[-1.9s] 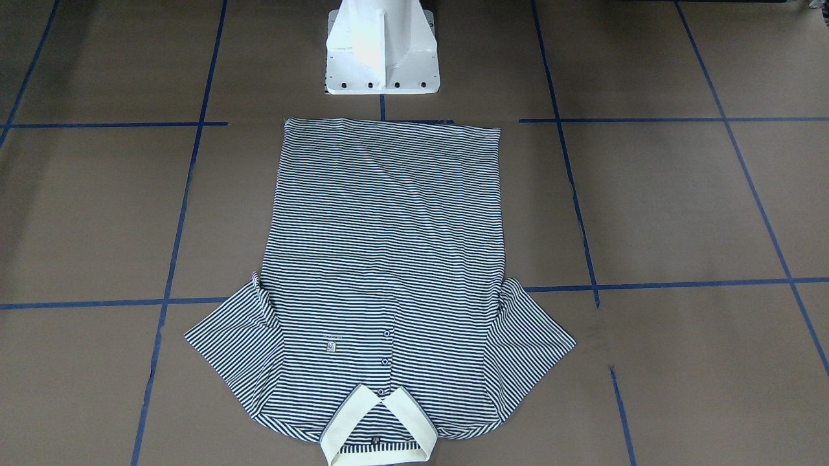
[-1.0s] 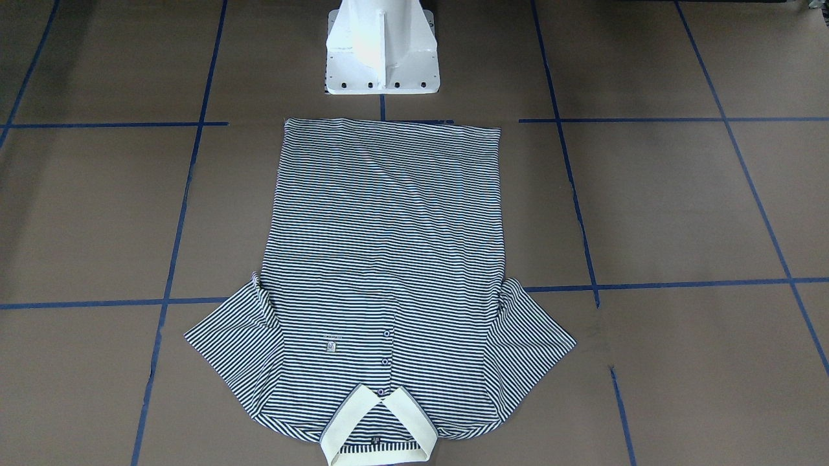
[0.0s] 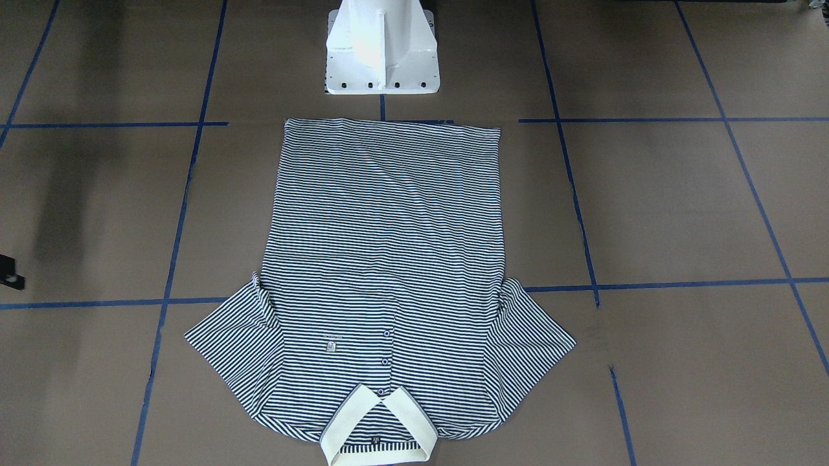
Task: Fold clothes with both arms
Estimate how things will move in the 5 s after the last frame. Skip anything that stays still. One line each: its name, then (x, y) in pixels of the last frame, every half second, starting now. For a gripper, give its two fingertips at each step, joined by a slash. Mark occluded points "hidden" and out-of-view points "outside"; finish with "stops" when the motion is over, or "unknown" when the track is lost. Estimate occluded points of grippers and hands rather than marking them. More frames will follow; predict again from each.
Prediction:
robot's left gripper: outside outside outside outside outside outside outside outside/(821, 132) (781, 212)/(735, 198) (645, 305)/(601, 304) (612, 363)/(576, 366)
robot's right gripper: (47, 297)/outside (155, 335)/(108, 335) (204, 331)/(164, 328) (205, 331)/(191, 330) (197, 334)/(197, 334) (231, 335)/(231, 335) (331, 335)/(331, 335) (353, 339)/(331, 337) (350, 321)/(301, 318) (257, 282)/(211, 282) (233, 265)/(188, 266)

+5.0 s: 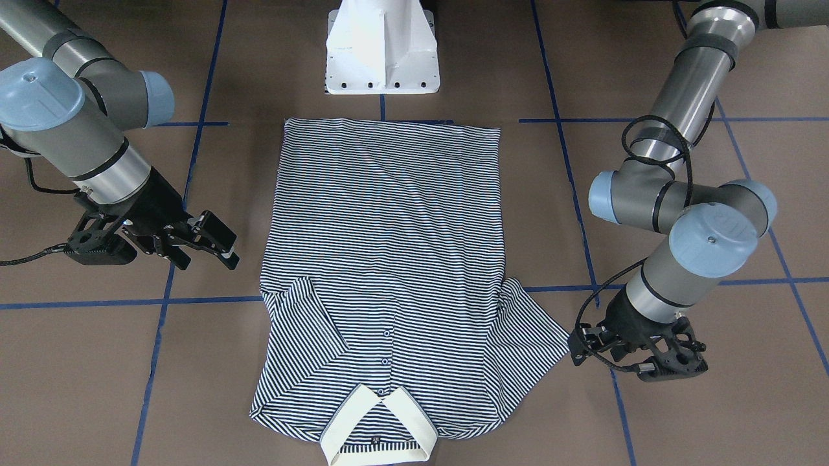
robot's left gripper: (612, 361)/(576, 365) (596, 361)/(562, 365) (590, 353)/(561, 358) (587, 349)/(561, 353) (587, 346)/(563, 350) (582, 344)/(561, 347) (563, 342)/(562, 342) (531, 332)/(530, 332) (480, 335)/(479, 335) (468, 347)/(467, 347) (470, 343)/(451, 344)

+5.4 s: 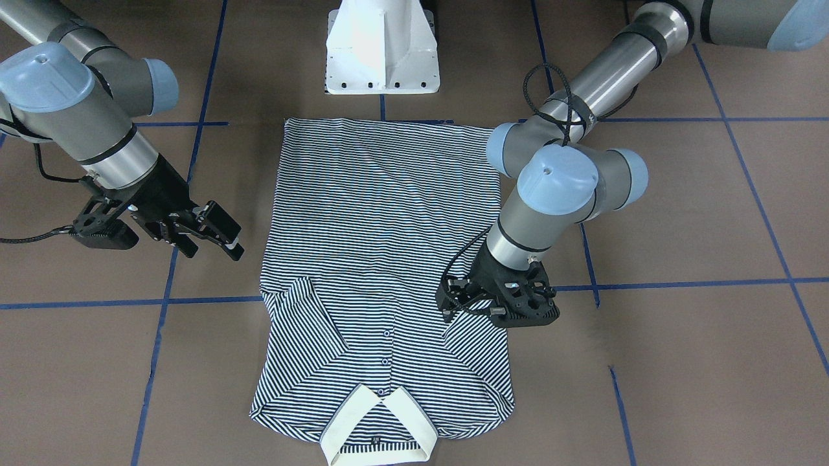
robot's left gripper: (487, 319)/(447, 321) (469, 240)/(432, 236) (465, 206)/(428, 199) (464, 204)/(428, 197) (463, 204)/(427, 196) (465, 204)/(428, 197) (464, 204)/(428, 197) (465, 204)/(428, 197) (463, 203)/(427, 196) (473, 162)/(439, 163) (506, 141)/(476, 146)
robot's right gripper: (239, 256)/(197, 254) (273, 178)/(238, 170) (296, 125)/(269, 110) (303, 121)/(281, 106) (303, 135)/(282, 121) (304, 135)/(285, 122) (300, 135)/(282, 123) (298, 133)/(285, 124) (294, 125)/(294, 124) (292, 112)/(291, 111) (291, 112)/(291, 112)

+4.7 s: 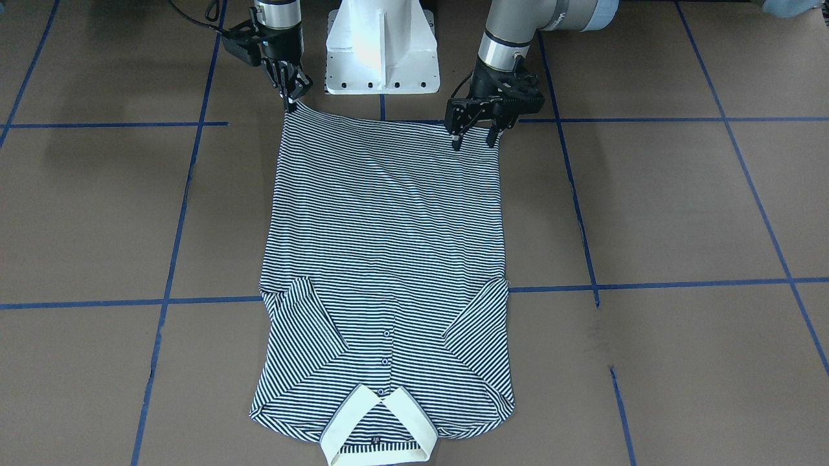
striped polo shirt: (385, 281) (385, 281) (385, 281) (385, 281) (385, 281) (385, 281) (384, 270) (383, 265) (385, 288) (386, 305) (387, 315)
robot's left gripper: (487, 148)/(455, 151) (510, 139)/(481, 144) (505, 133)/(480, 138) (507, 135)/(483, 140) (507, 137)/(485, 141) (497, 139)/(492, 140) (483, 117)/(482, 117) (469, 79)/(468, 79) (476, 138)/(475, 138) (511, 250)/(510, 251) (534, 314)/(533, 315)
robot's right gripper: (292, 112)/(291, 111) (291, 112)/(291, 112) (291, 112)/(290, 112) (291, 112)/(290, 112) (290, 113)/(289, 113) (290, 113)/(289, 113) (287, 107)/(286, 107) (274, 89)/(273, 88) (280, 153)/(279, 152) (269, 275)/(268, 274) (263, 359)/(262, 359)

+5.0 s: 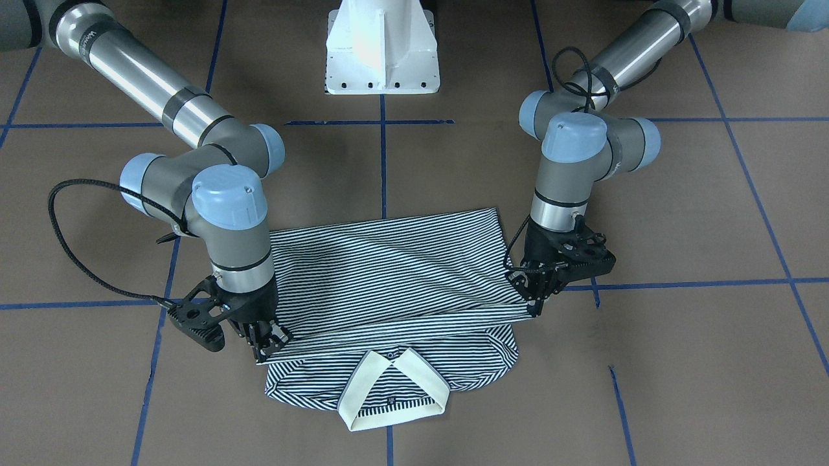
robot's left gripper: (533, 313)/(533, 313) (531, 325)/(531, 325) (525, 326)/(523, 327) (530, 322)/(506, 326) (536, 313)/(508, 316) stops
robot's right gripper: (264, 357)/(264, 356) (263, 376)/(262, 375) (269, 379)/(264, 375) (281, 370)/(251, 348) (272, 291)/(244, 269) (273, 251)/(255, 236) (272, 264)/(256, 249) (272, 261)/(255, 245) stops

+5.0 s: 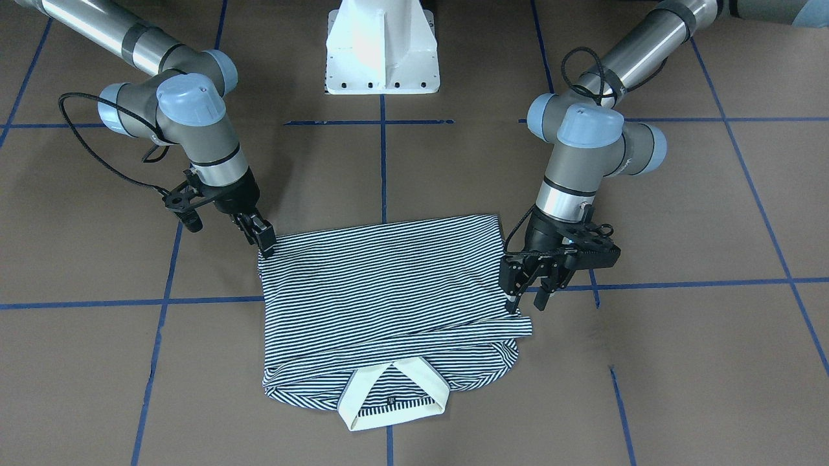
striped polo shirt: (387, 316) (387, 316) (387, 316) (387, 316) (357, 266) (325, 214) (299, 172) stops
robot's left gripper: (537, 309)/(510, 312) (537, 309)/(510, 312) (537, 309)/(510, 312) (537, 309)/(510, 312) (535, 308)/(508, 311) (509, 288)/(482, 288) (433, 210)/(406, 204) (422, 169)/(387, 163) (433, 160)/(400, 159) (445, 151)/(415, 154) (448, 163)/(421, 169)
robot's right gripper: (270, 255)/(256, 243) (270, 255)/(254, 241) (268, 254)/(254, 240) (266, 246)/(266, 245) (255, 223)/(255, 222) (236, 118)/(236, 117) (260, 52)/(254, 49) (247, 95)/(224, 79) (248, 121)/(218, 104) (242, 146)/(212, 132) (230, 162)/(200, 148)

